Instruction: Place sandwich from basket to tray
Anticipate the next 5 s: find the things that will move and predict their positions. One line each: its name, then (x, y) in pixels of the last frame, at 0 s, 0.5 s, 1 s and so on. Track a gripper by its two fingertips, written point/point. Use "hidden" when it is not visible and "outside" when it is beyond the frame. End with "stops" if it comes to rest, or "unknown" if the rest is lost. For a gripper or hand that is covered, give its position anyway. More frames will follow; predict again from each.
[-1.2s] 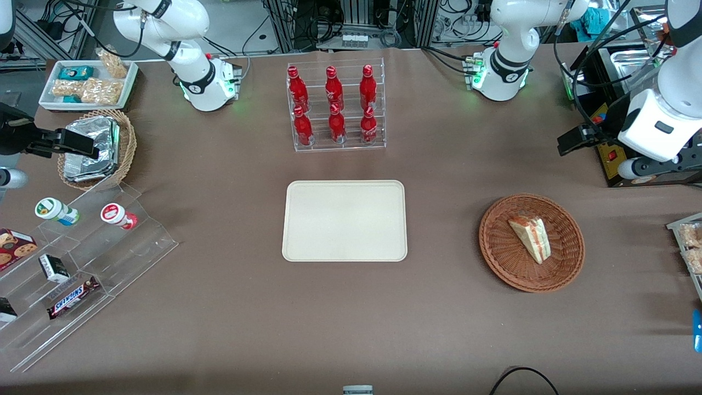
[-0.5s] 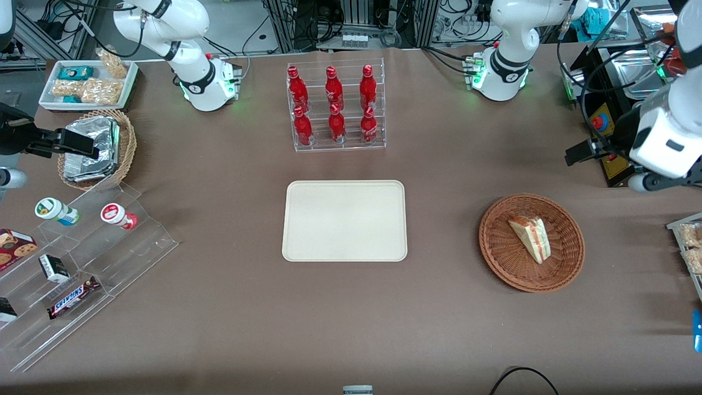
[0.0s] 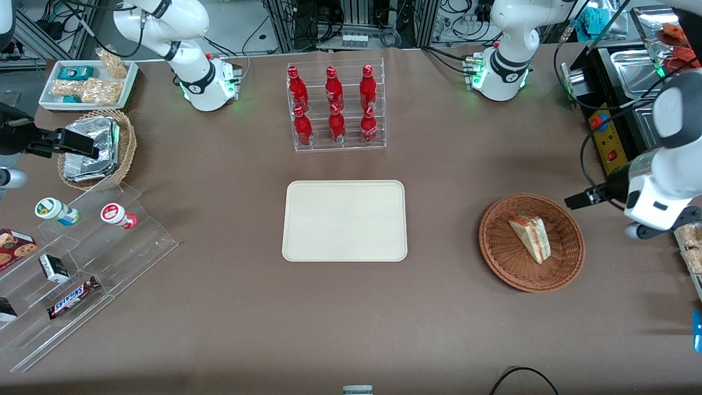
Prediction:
wedge sandwich: (531, 237) (531, 237) (531, 237) (531, 237) (532, 238) (534, 242) (525, 248) (480, 239) (426, 228) (385, 225) (358, 220)
gripper: (568, 203)/(602, 190) (551, 223)/(579, 210) (539, 234)/(565, 220) (523, 234)/(547, 218) (519, 233)/(537, 220) (527, 236)/(533, 231) (529, 242)/(533, 240) (472, 229)/(477, 227) (420, 211)/(426, 210) (372, 216)/(380, 214) (353, 206)/(360, 205)

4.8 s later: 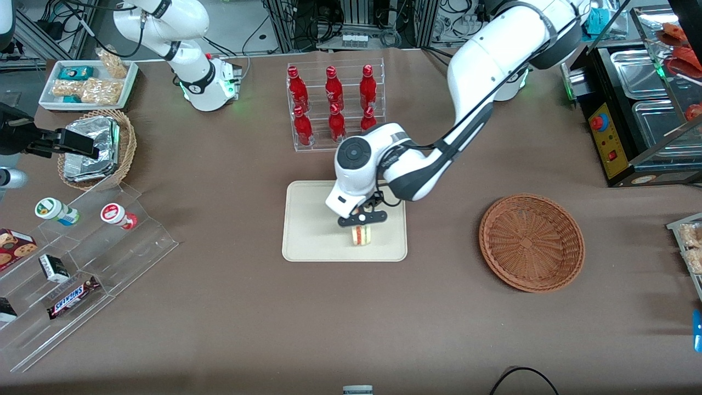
gripper: (357, 211)/(364, 209) (348, 205)/(355, 205) (337, 211)/(363, 208) (343, 223)/(374, 218) (411, 209)/(448, 203) (541, 184)/(582, 175) (565, 170)/(608, 161) (584, 157)/(629, 146) (583, 141)/(629, 128) (571, 137)/(616, 128) (571, 138)/(615, 130)

